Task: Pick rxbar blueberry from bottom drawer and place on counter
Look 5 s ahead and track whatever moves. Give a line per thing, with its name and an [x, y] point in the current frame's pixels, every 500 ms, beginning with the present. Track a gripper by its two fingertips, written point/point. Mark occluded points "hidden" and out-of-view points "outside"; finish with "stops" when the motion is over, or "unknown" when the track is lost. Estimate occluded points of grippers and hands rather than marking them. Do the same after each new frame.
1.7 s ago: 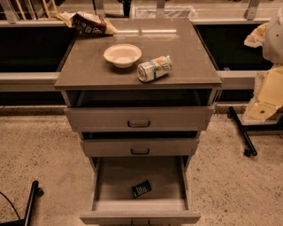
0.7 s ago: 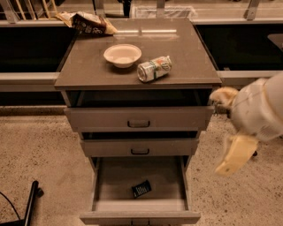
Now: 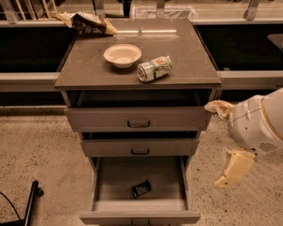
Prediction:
robot gripper: [206, 107]/[215, 185] [183, 127]/[188, 195] [161, 146]/[161, 205] [149, 162]/[145, 213] [151, 164]/[148, 214] [153, 163]/[151, 211] [163, 164]/[157, 209] [168, 166]/[161, 208] [164, 162]/[158, 203] [160, 162]/[156, 200] [158, 164]/[153, 199]

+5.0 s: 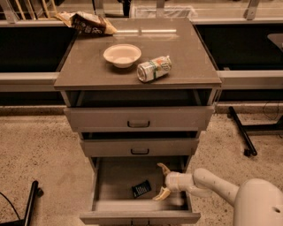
robot gripper: [158, 164]/[153, 199] [153, 165]/[151, 201] [148, 166]/[147, 201] [143, 165]/[143, 200] [138, 165]/[139, 200] [135, 166]/[138, 199] [136, 166]/[141, 199] [136, 167]/[140, 199] [135, 170]/[139, 203] [135, 172]/[139, 205] [135, 173]/[139, 206]

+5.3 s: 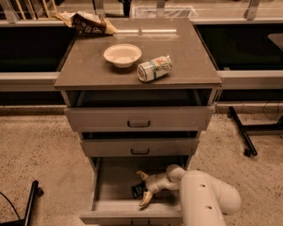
dark blue snack bar: [141, 189] [141, 189] [141, 189] [141, 189] [141, 190] [141, 190] [141, 190] [142, 190] [145, 189] [153, 194] [168, 198]
robot gripper: [136, 172]/[140, 205] [138, 175]/[140, 202] [139, 177]/[141, 201] [138, 180]/[139, 198] [138, 184]/[138, 196] [138, 184]/[138, 196] [138, 184]/[138, 196] [139, 183]/[139, 195] [142, 182]/[142, 195] [151, 186]/[149, 200] [166, 190]/[163, 204]

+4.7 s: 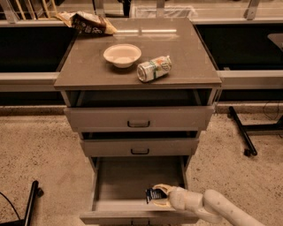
dark blue snack bar: [156, 195] [175, 199] [191, 194] [206, 181] [210, 174] [219, 158] [234, 132] [246, 101] [250, 70] [242, 57] [232, 54]
robot gripper: [153, 188]/[151, 201] [172, 191]/[169, 206] [188, 185]/[185, 202] [203, 171]/[199, 189] [207, 163]/[203, 182] [216, 148]/[211, 165] [230, 122]/[224, 139] [240, 91]/[236, 109] [241, 60]/[239, 79] [233, 46]/[231, 67] [222, 43]/[221, 64]

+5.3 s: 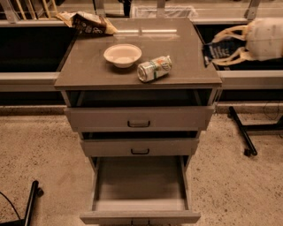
dark blue snack bar: [222, 51] [212, 53] [201, 54] [193, 56] [189, 59] [188, 60] [189, 62] [189, 62] [188, 63] [187, 60] [183, 68]
robot gripper: [213, 41]/[213, 61] [203, 43]/[203, 62] [194, 44]/[194, 62] [187, 47]/[187, 64] [183, 50]/[184, 66] [182, 52]/[183, 68] [183, 53]/[184, 69] [183, 54]/[184, 70] [182, 55]/[184, 71] [183, 44]/[185, 70] [187, 30]/[189, 81]

